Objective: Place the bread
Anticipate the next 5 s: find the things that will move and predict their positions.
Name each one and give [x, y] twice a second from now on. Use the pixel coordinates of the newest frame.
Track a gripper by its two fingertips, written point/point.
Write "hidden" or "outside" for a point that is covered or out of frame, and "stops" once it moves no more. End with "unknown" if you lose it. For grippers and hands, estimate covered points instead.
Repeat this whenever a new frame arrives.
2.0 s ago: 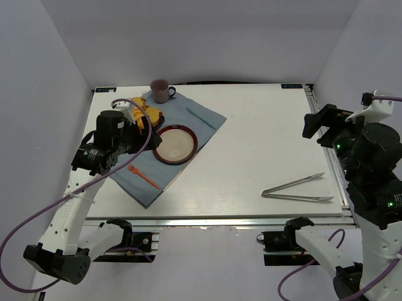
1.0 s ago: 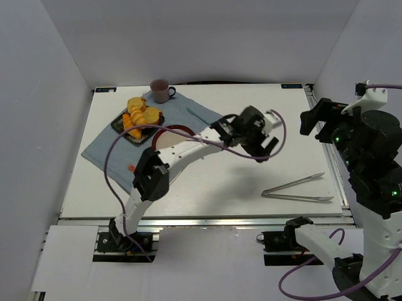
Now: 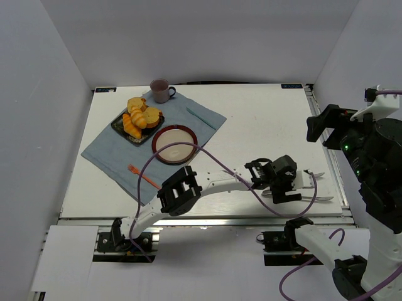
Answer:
metal tongs: [297, 189] [297, 189] [297, 188] [293, 185] [280, 163] [290, 117] hidden hidden [135, 114] stops
robot's left gripper: [284, 178]/[287, 200] [288, 178]/[291, 199] [287, 178]/[292, 198] [286, 183]/[289, 192] [274, 151]/[279, 158] [274, 111]/[283, 119] [192, 89]/[201, 89] [132, 98]/[140, 94] [132, 118]/[141, 112] [132, 122]/[144, 114] [134, 125]/[145, 118]
robot's right gripper: [307, 117]/[337, 120] [305, 123]/[334, 125] [304, 124]/[333, 126] [303, 125]/[332, 128] [311, 104]/[337, 113] [310, 81]/[334, 92] [299, 54]/[323, 65] [271, 57]/[294, 62] [267, 63]/[289, 68] [264, 65]/[286, 70] [263, 66]/[285, 70]

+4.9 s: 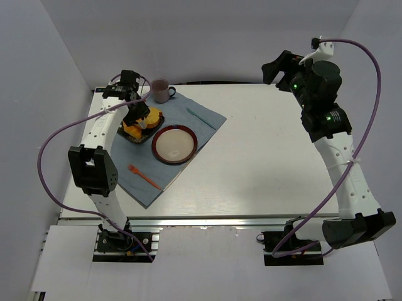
metal tongs: [136, 117] [134, 114] [165, 127] [174, 137] [174, 144] [173, 145] [172, 140] [190, 122] [267, 155] [280, 174] [284, 182]
striped oblong bread roll: [138, 117] [135, 114] [176, 121] [180, 132] [176, 141] [174, 146] stops
robot's left gripper: [133, 124]/[144, 116] [133, 119]/[140, 114] [161, 124]/[169, 121] [171, 142]/[179, 141] [169, 147]/[177, 146] [165, 149]/[178, 148] [164, 144]/[177, 143] [193, 122]/[203, 123] [261, 154]/[267, 161] [276, 175]/[281, 186] [273, 173]/[279, 192]
robot's right gripper: [263, 66]/[285, 70] [262, 68]/[284, 72] [270, 67]/[291, 75] [271, 67]/[291, 76] [271, 67]/[292, 76] [270, 68]/[291, 76] [270, 68]/[291, 76] [284, 42]/[303, 53] [319, 13]/[338, 22] [304, 37]/[325, 45] [304, 49]/[327, 55]

